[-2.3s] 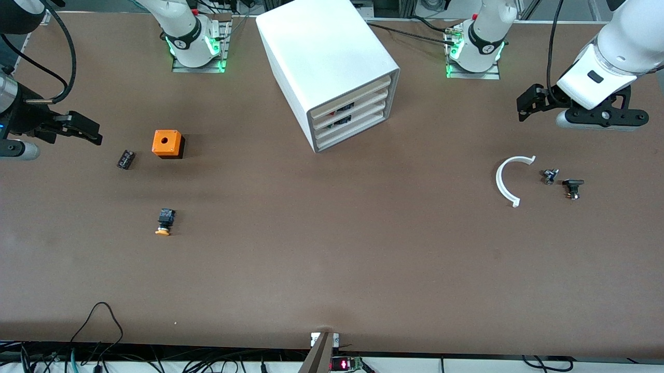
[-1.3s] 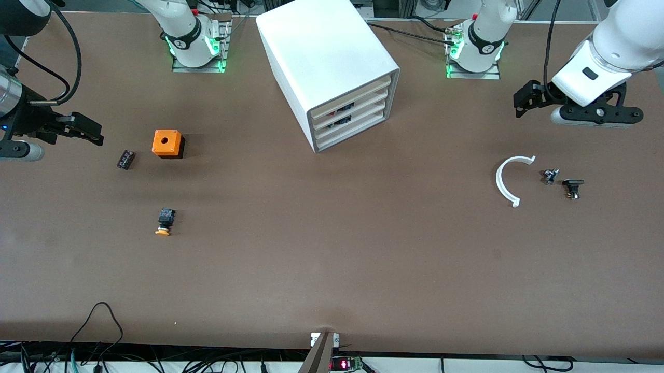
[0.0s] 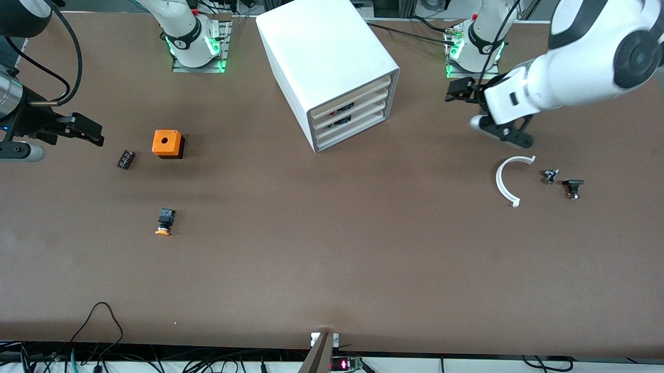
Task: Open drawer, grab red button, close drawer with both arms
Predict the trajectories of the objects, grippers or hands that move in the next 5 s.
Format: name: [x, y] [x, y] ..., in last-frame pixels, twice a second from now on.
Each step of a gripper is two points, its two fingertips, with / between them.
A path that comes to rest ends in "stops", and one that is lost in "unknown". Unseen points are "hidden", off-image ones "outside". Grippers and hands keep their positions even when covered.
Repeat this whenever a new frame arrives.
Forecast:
red push button: [344, 107] [344, 107] [344, 107] [344, 107] [344, 107] [344, 107] [344, 107] [356, 127] [365, 144] [371, 155] [371, 155]
white drawer: [338, 82] [338, 82] [338, 82] [338, 82] [338, 82] [338, 82] [338, 82] [349, 101] [358, 118] [364, 130] [364, 130]
robot's left gripper: [446, 98]/[476, 112] [388, 109]/[411, 127] [370, 110]/[384, 129] [365, 105]/[371, 120] [365, 102]/[368, 112] [364, 100]/[366, 108] [362, 100]/[362, 102] [375, 121]/[376, 124] [393, 149]/[394, 151] [397, 143]/[401, 153] [432, 142]/[449, 152]
robot's right gripper: [57, 141]/[100, 142] [57, 141]/[100, 143] [57, 141]/[100, 143] [57, 141]/[100, 143] [58, 142]/[100, 143] [58, 142]/[100, 143] [74, 148]/[114, 150] [137, 151]/[174, 160] [212, 167]/[242, 186] [287, 172]/[309, 194] [345, 152]/[366, 173]

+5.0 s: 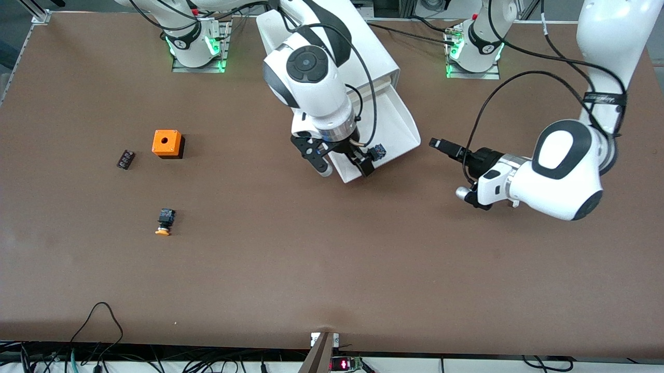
red push button: [371, 155] [371, 155] [371, 155] [373, 156] [349, 167] [293, 192] [231, 209] [188, 223] [189, 227] stops
white drawer: [364, 130] [364, 130] [364, 130] [364, 130] [364, 130] [364, 130] [355, 113] [346, 96] [340, 85] stops
robot's left gripper: [432, 142]/[449, 152] [470, 160]/[500, 171] [474, 184]/[507, 195] [469, 186]/[502, 192] [439, 194]/[469, 190] [397, 183]/[422, 175] [377, 165]/[403, 156] [362, 135]/[388, 127] [351, 121]/[377, 115] [348, 119]/[374, 112] [356, 127]/[383, 121]
robot's right gripper: [345, 152]/[366, 173] [362, 143]/[382, 163] [367, 144]/[384, 162] [375, 148]/[384, 157] [363, 157]/[372, 166] [291, 179]/[304, 186] [219, 196]/[232, 199] [182, 215]/[195, 214] [184, 219]/[196, 218] [185, 219]/[199, 218] [153, 222]/[183, 220]

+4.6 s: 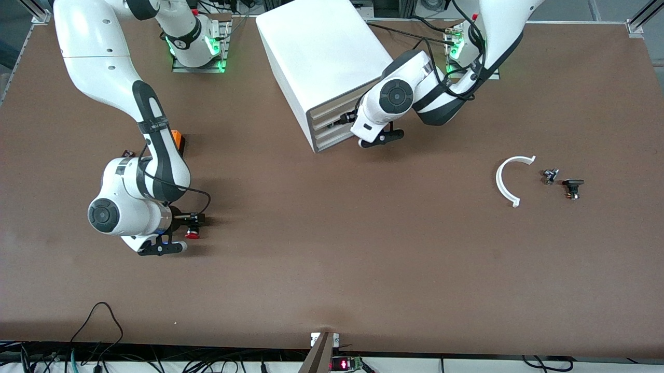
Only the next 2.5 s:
robot's left gripper: [348, 119]/[374, 112] [368, 135]/[397, 130] [425, 153]/[458, 152] [470, 154]/[507, 160] [515, 155]/[556, 162] [534, 147]/[576, 153]
robot's right gripper: [182, 221]/[200, 220] [136, 216]/[166, 214] [81, 181]/[117, 182] [48, 129]/[89, 130] [43, 101]/[86, 104] [55, 101]/[96, 107]

